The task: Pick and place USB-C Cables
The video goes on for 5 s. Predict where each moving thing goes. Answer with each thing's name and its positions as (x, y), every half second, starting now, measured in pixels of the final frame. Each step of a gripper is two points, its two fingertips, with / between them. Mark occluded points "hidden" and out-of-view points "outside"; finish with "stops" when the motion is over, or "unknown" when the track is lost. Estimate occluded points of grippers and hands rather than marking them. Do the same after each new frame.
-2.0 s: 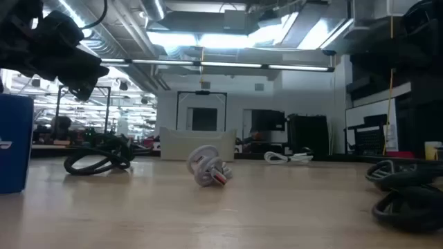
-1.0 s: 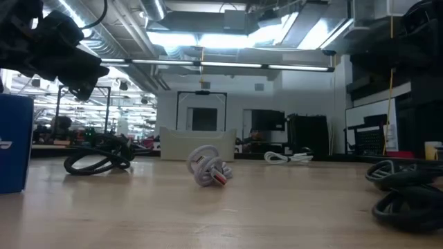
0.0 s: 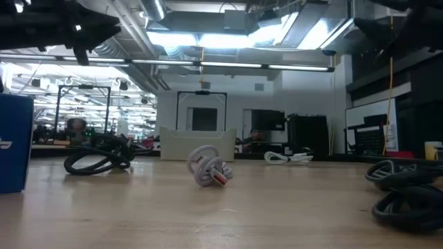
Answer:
white coiled cable: (288, 158) (288, 158) (288, 158) (288, 158) (288, 158) (288, 158) (288, 158) (289, 158) (276, 141) (214, 74) hidden
robot's left gripper: (119, 26)/(118, 20) (118, 23)/(117, 17) (121, 33)/(120, 27) (146, 21)/(146, 15) (160, 40)/(161, 37) (158, 47)/(159, 45) stops
robot's right gripper: outside/(353, 21) (356, 15)/(352, 36) (355, 13)/(350, 35) outside/(332, 18) (273, 35)/(273, 44) (289, 114)/(290, 112) (290, 150)/(288, 148) (289, 166)/(290, 165) (269, 143)/(271, 143) (208, 77)/(209, 78) (201, 99)/(206, 101)

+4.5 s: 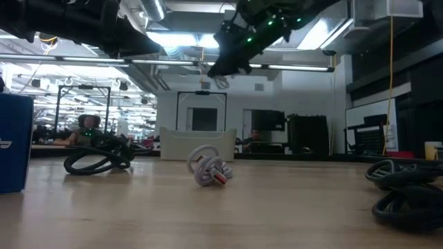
thin black cable: (429, 170) (429, 170) (429, 170) (429, 170) (429, 170) (429, 170) (429, 170) (311, 80) (226, 77) (210, 106) hidden
robot's left gripper: (157, 49)/(159, 47) (157, 49)/(159, 47) (157, 49)/(159, 47) (157, 49)/(159, 47) (158, 47)/(159, 46) (158, 39)/(160, 37) (158, 35)/(160, 32) stops
robot's right gripper: (208, 77)/(209, 78) (201, 99)/(206, 101) (275, 100)/(282, 103) (377, 110)/(376, 105) (409, 122)/(412, 126) (435, 163)/(439, 158) outside (294, 81)/(296, 80) (216, 77)/(218, 77) (204, 104)/(208, 105) (227, 108)/(237, 118)

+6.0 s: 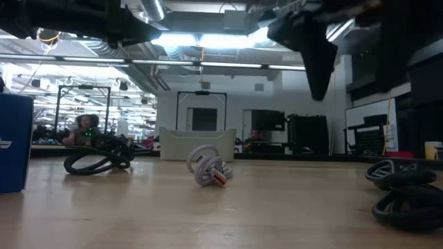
thick black bundled cable: (410, 196) (376, 187) (343, 178) (301, 144) (244, 71) (227, 87) (211, 103) (197, 116) hidden hidden hidden
beige plastic bin: (198, 145) (198, 145) (198, 145) (198, 145) (198, 145) (198, 145) (198, 145) (199, 145) (202, 145) (214, 145) (217, 145)
robot's left gripper: (158, 35)/(160, 33) (158, 35)/(160, 33) (158, 35)/(160, 33) (158, 35)/(160, 33) (158, 35)/(160, 34) (158, 36)/(160, 34) (158, 53)/(156, 51) (144, 83)/(144, 80) (141, 88)/(142, 85) stops
robot's right gripper: (383, 93)/(320, 101) outside/(365, 181) (366, 200)/(336, 188) (342, 153)/(337, 150) (248, 80)/(250, 77) (199, 99)/(201, 99) (199, 102)/(201, 103) (198, 124)/(199, 125) (203, 126)/(210, 128) (228, 105)/(234, 108) (238, 120)/(244, 117)

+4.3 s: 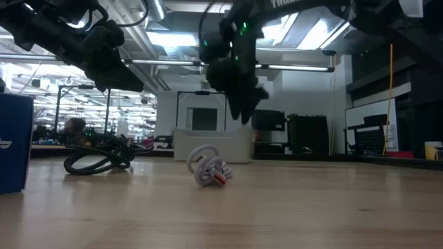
beige plastic bin: (213, 145) (217, 145) (216, 145) (215, 145) (200, 145) (196, 145) (193, 145) stops
robot's right gripper: (235, 119)/(245, 123) (227, 94)/(231, 99) (260, 133)/(262, 127) (259, 138)/(259, 138) (239, 137)/(239, 137) (233, 126)/(233, 126) (217, 119)/(217, 119) (214, 136)/(214, 136) (220, 137)/(220, 137) (241, 130)/(241, 130) (221, 117)/(221, 117)

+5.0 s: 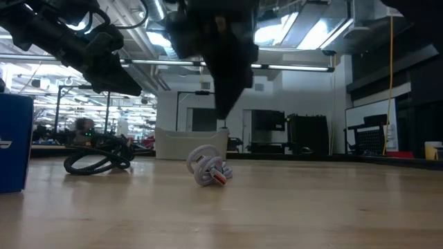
lavender coiled USB cable: (209, 167) (209, 167) (209, 167) (209, 167) (204, 166) (189, 165) (210, 100) (204, 96) hidden hidden hidden
robot's right gripper: (221, 117)/(221, 117) (205, 102)/(204, 103) (218, 98)/(213, 105) (218, 106)/(198, 110) (231, 174)/(209, 169) (210, 177)/(202, 172) (217, 110)/(217, 109) (204, 99)/(205, 99) (205, 108)/(206, 108) (192, 101)/(196, 104) (232, 98)/(233, 104)

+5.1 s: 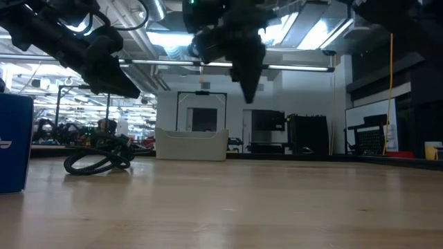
black braided cable: (100, 155) (100, 155) (100, 155) (100, 155) (143, 155) (214, 156) stops
robot's left gripper: (137, 95)/(138, 92) (128, 98)/(129, 94) (83, 109)/(83, 109) (82, 124)/(82, 124) (155, 154)/(155, 154) (128, 98)/(128, 98) (92, 57)/(92, 57) (105, 70)/(105, 70) (108, 64)/(108, 64) (98, 65)/(98, 65) (99, 56)/(99, 56)
robot's right gripper: (248, 97)/(248, 102) (263, 88)/(256, 93) (288, 121)/(283, 123) (345, 104)/(341, 107) (362, 98)/(360, 100) (345, 102)/(343, 103) (260, 64)/(261, 67) (230, 62)/(232, 65) (214, 78)/(216, 80) (198, 89)/(200, 90) (197, 88)/(200, 92)

